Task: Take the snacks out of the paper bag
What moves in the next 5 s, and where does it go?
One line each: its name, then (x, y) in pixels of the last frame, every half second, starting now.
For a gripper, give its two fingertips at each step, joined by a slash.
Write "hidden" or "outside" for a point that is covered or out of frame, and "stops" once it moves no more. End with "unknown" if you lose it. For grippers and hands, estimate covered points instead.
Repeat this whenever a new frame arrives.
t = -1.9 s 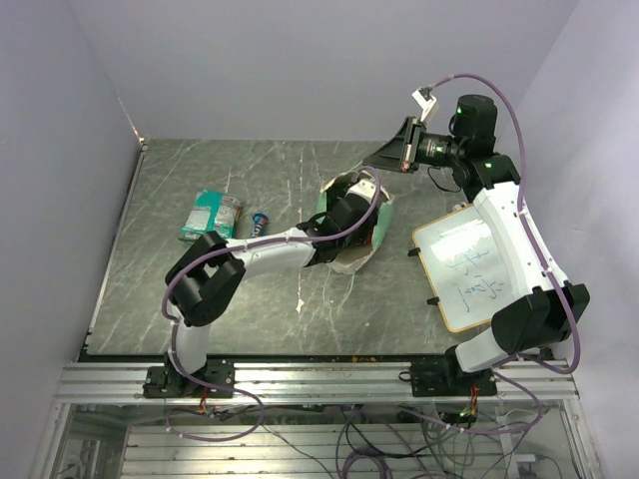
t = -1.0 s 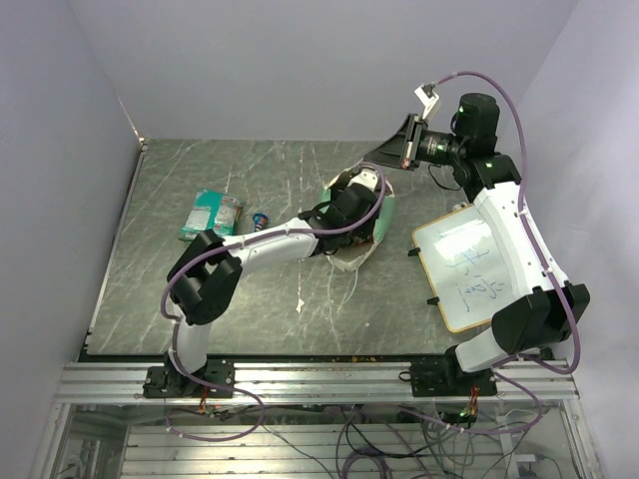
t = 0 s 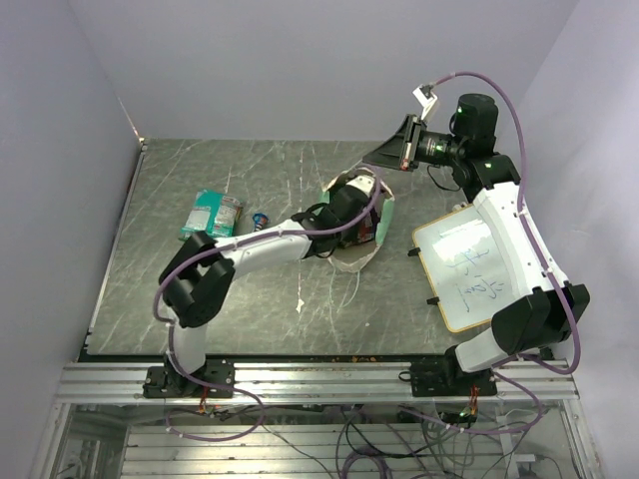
small red snack packet: (362, 226) (349, 212) (308, 189) (270, 194) (285, 232) stops
robot's left gripper: (354, 225)/(354, 225) (356, 215)/(356, 215) (299, 186)/(299, 186) (261, 201)/(261, 201) (284, 233)/(284, 233) (269, 222)/(286, 224) (285, 212)/(307, 211) (321, 199)/(329, 199) (355, 223)/(359, 224) (354, 234)/(356, 234) (348, 220)/(358, 221)

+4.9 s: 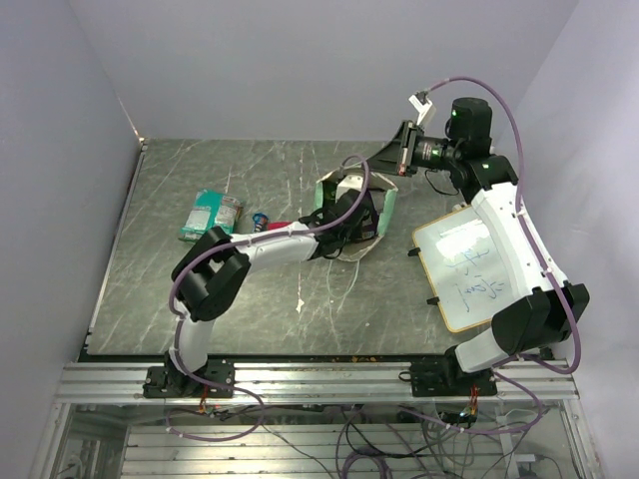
purple candy pouch: (360, 214) (360, 213) (358, 212) (355, 212) (352, 210) (346, 207) (305, 194) (242, 184) (203, 204) (209, 199) (215, 204)
robot's left gripper: (349, 221)/(358, 223) (349, 214)/(365, 214) (354, 214)/(369, 213) (366, 212)/(366, 212) (360, 212)/(360, 212) (350, 211)/(350, 211) (313, 182)/(313, 182) (230, 182)/(230, 182) (203, 195)/(203, 195) (207, 191)/(207, 191) (208, 198)/(208, 198)
robot's right gripper: (362, 165)/(363, 165) (359, 166)/(360, 166) (359, 164)/(359, 164) (359, 165)/(359, 165) (358, 165)/(358, 165) (358, 163)/(359, 163) (359, 163)/(360, 163) (360, 167)/(360, 167) (351, 172)/(351, 172) stops

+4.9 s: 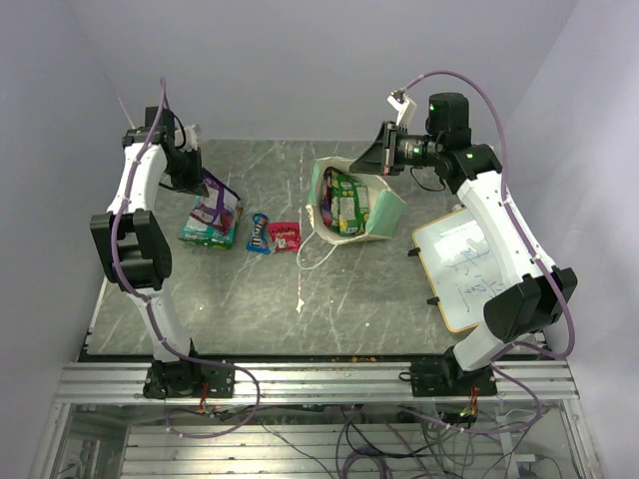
green paper bag: (356, 201) (356, 200) (356, 198) (356, 198) (354, 213) (352, 235) (353, 231) (354, 227) (354, 224) (355, 220) (356, 216)
green candy pouch: (349, 204) (349, 203) (349, 202) (349, 202) (344, 212) (339, 227) (344, 225) hidden hidden hidden hidden
purple Fox's pouch: (332, 202) (332, 201) (332, 200) (332, 200) (331, 212) (327, 230) hidden hidden hidden hidden hidden
robot's left gripper: (209, 195)/(209, 195) (202, 206)/(202, 206) (196, 209)/(198, 209) (179, 191)/(196, 186) (306, 211)/(323, 210) (327, 232)/(329, 233) (341, 250)/(345, 251) (354, 228)/(356, 228) (342, 234)/(351, 233) (347, 231)/(355, 229) (342, 229)/(352, 227)
robot's right gripper: (350, 168)/(351, 168) (350, 168)/(351, 168) (349, 170)/(350, 170) (349, 170)/(350, 170) (326, 189)/(326, 189) (326, 184)/(326, 184) (330, 171)/(330, 171) (334, 158)/(334, 158) (337, 156)/(337, 156) stops

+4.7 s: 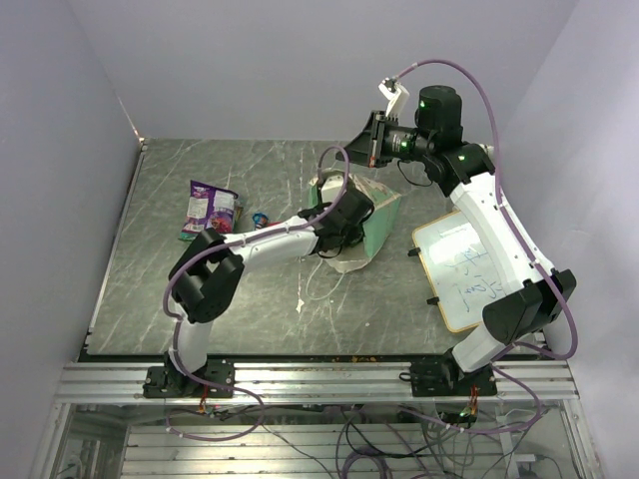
green paper bag: (355, 220) (356, 214) (357, 213) (359, 216) (359, 218) (359, 218) (356, 224) (353, 232) stops
green candy pouch: hidden hidden hidden (352, 212) (338, 206) (267, 186) (221, 189) (205, 198) (210, 200) (211, 205) (207, 207)
robot's left gripper: (343, 230)/(352, 229) (343, 225)/(353, 222) (351, 220)/(351, 220) (356, 218)/(356, 218) (341, 223)/(341, 223) (266, 197)/(266, 197) (195, 191)/(195, 191) (204, 198)/(204, 198) (207, 201)/(207, 201) (201, 204)/(201, 204) (194, 209)/(194, 209)
robot's right gripper: (338, 155)/(338, 155) (338, 154)/(339, 154) (342, 153)/(342, 153) (352, 147)/(352, 147) (356, 145)/(356, 145) (357, 145)/(358, 145) (353, 148)/(354, 148) (337, 160)/(337, 160) stops

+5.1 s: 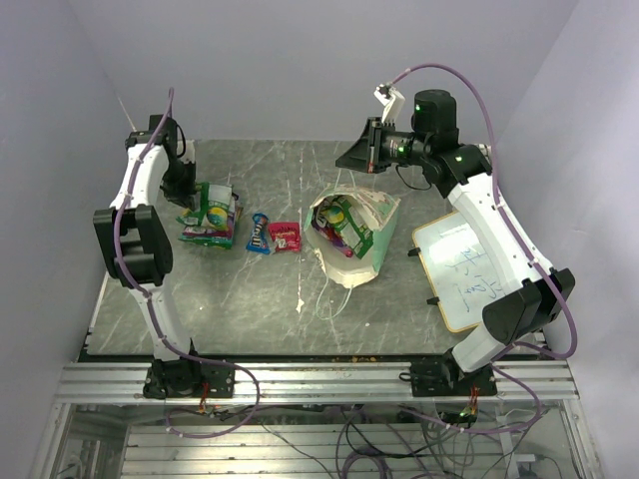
green paper bag: (352, 234) (352, 234) (352, 234) (354, 223) (354, 221) (355, 220) (358, 214) stops
green and yellow Fox's pouch: (344, 226) (344, 226) (344, 226) (347, 224) (348, 224) (348, 224) (348, 221) (348, 221) (347, 222) hidden (347, 207)
robot's left gripper: (194, 210)/(194, 210) (184, 213)/(195, 212) (161, 194)/(187, 189) (261, 200)/(281, 197) (344, 215)/(354, 216) (353, 235)/(357, 236) (339, 223)/(342, 224) (336, 219)/(346, 219) (336, 223)/(350, 222) (338, 224)/(351, 224) (351, 216)/(351, 216)
robot's right gripper: (337, 162)/(338, 162) (337, 162)/(338, 162) (337, 161)/(338, 161) (349, 146)/(349, 146) (348, 146)/(348, 146) (347, 144)/(347, 145) (353, 145)/(353, 145) (352, 149)/(353, 149) (352, 148)/(352, 148) stops

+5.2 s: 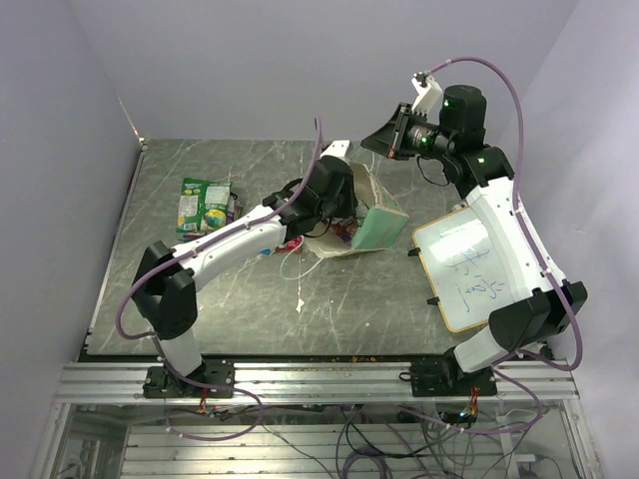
green paper bag: (356, 211) (359, 210) (357, 204) (357, 204) (357, 204) (357, 204) (357, 204) (354, 216) (351, 230) (361, 228) (370, 242)
green and yellow Fox's pouch: (347, 207) (340, 219) (281, 180) (224, 217) (194, 277) (201, 290) (209, 298) stops
purple Fox's pouch: (344, 225) (350, 221) (347, 212) (346, 212) (346, 212) (346, 212) (346, 212) (342, 217) (338, 224) (350, 228) (363, 241)
robot's left gripper: (357, 203)/(357, 203) (338, 212)/(338, 212) (278, 166)/(278, 166) (208, 210)/(208, 210) (191, 265)/(191, 265) (202, 282)/(202, 282) (208, 274)/(218, 267) (211, 252)/(232, 232) (284, 236)/(305, 230) (308, 240)/(330, 242) (345, 231)/(368, 245)
robot's right gripper: (363, 142)/(364, 142) (370, 138)/(370, 138) (369, 140)/(369, 140) (369, 140)/(369, 140) (368, 142)/(368, 142) (370, 141)/(370, 141) (370, 142)/(370, 142) (363, 148)/(364, 148) (347, 184)/(348, 184) (391, 185)/(392, 185) (397, 187)/(398, 187)

